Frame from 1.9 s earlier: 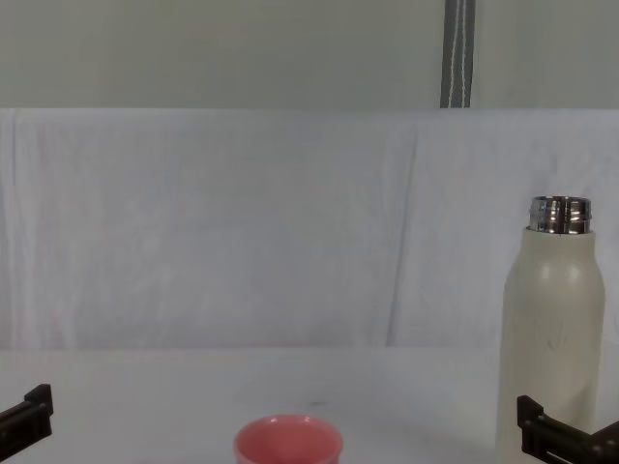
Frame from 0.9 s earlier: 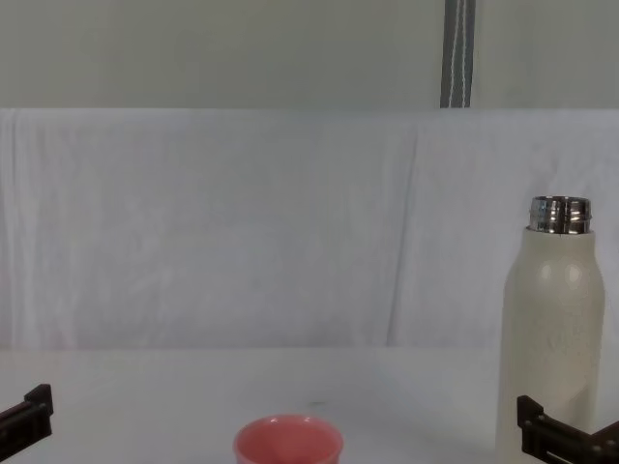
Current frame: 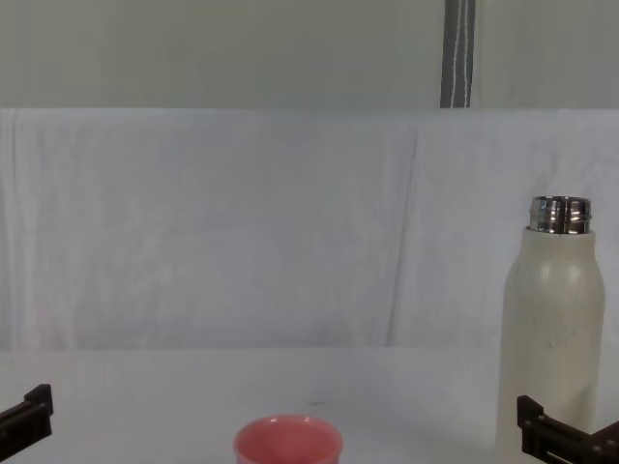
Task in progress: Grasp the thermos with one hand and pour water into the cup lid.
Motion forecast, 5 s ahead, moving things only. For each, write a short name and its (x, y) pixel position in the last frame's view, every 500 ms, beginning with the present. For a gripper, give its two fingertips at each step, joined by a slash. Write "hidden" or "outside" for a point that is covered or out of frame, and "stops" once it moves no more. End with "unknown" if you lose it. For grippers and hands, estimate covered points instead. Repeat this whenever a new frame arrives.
right gripper: (522, 411)/(617, 404) (526, 407)/(617, 401) (529, 421)/(617, 416) (516, 412)/(608, 402) (514, 399)/(604, 392) (506, 400)/(597, 393) (502, 406)/(597, 402) stops

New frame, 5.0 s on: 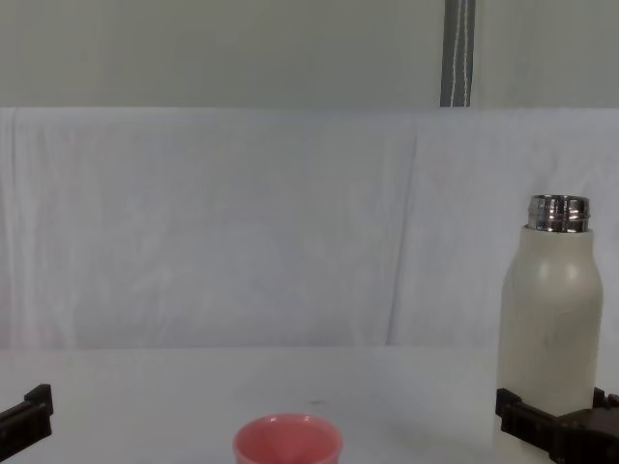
cream thermos bottle: (548, 345) (546, 335) (552, 332) (558, 328) (540, 337) (520, 350) (507, 356) (501, 362) (499, 364) (494, 361) (485, 356)
right gripper: (500, 403)/(597, 401) (502, 391)/(597, 381) (518, 391)/(607, 357) (535, 391)/(617, 333) (529, 401)/(600, 324) (523, 416)/(580, 327) (518, 423)/(571, 329) (516, 429)/(564, 334) (515, 430)/(563, 332) (511, 426)/(558, 328) (504, 419)/(548, 320)

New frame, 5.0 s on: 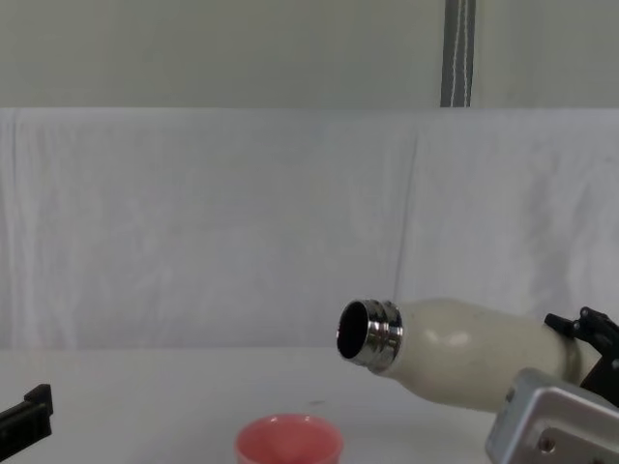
cream thermos bottle: (485, 356) (479, 359) (472, 367) (468, 366) (464, 365) (459, 364) (458, 362) stops
right gripper: (504, 419)/(548, 320) (501, 420)/(543, 321) (496, 426)/(536, 327) (494, 423)/(530, 323) (494, 419)/(525, 317) (491, 414)/(518, 313) (491, 412)/(516, 310) (490, 410)/(515, 308) stops

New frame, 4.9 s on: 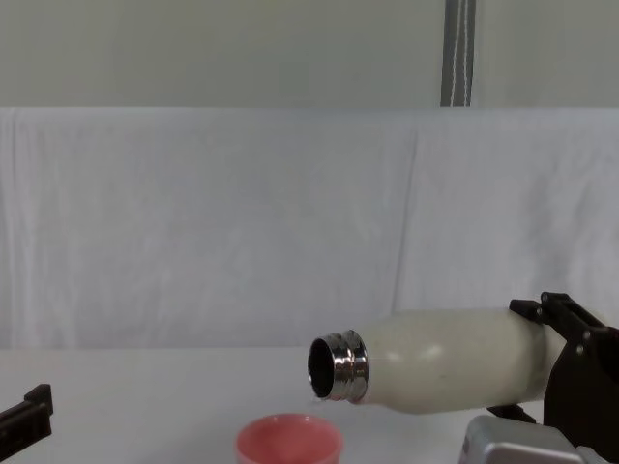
right gripper: (489, 409)/(513, 305) (489, 410)/(512, 306) (488, 410)/(511, 306) (487, 412)/(509, 309) (488, 414)/(509, 310) (489, 415)/(511, 310) (489, 415)/(510, 310) (488, 415)/(509, 310) (487, 415)/(508, 311) (485, 419)/(508, 315) (483, 423)/(512, 321)

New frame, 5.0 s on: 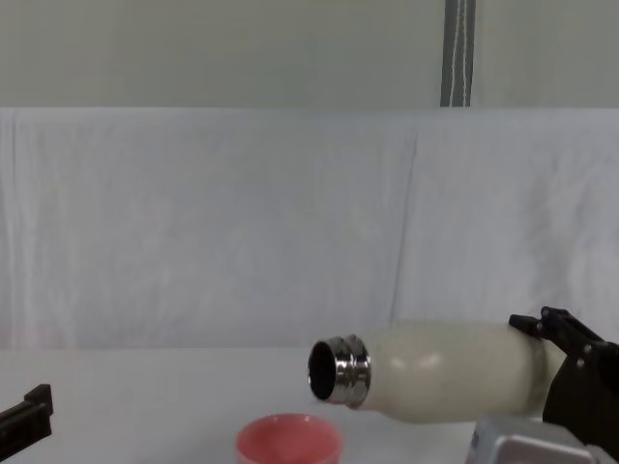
cream thermos bottle: (456, 372) (468, 337) (497, 320) (531, 313) (565, 307) (590, 305) (586, 320) (583, 327) (579, 329) (578, 333) (577, 338)
right gripper: (483, 423)/(512, 321) (481, 403)/(528, 307) (486, 388)/(556, 306) (507, 376)/(579, 322) (528, 363)/(601, 338) (544, 358)/(617, 355) (539, 376)/(617, 372) (536, 381)/(617, 377) (532, 381)/(617, 378) (530, 386)/(617, 384) (529, 391)/(617, 389)

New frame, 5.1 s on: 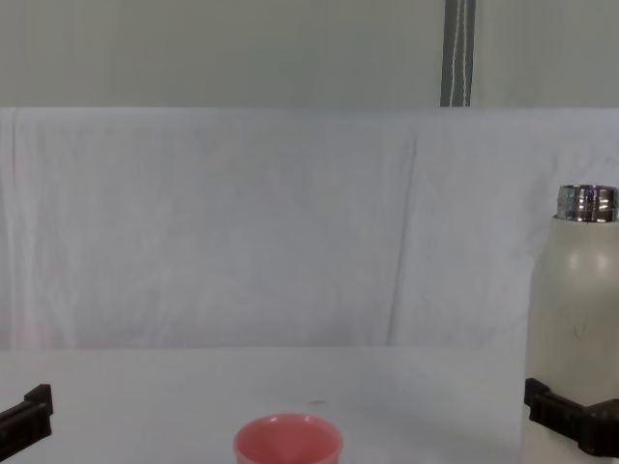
cream thermos bottle: (576, 339) (568, 341) (564, 343) stops
right gripper: (529, 392)/(617, 391) (521, 392)/(615, 391) (517, 394)/(612, 392) stops

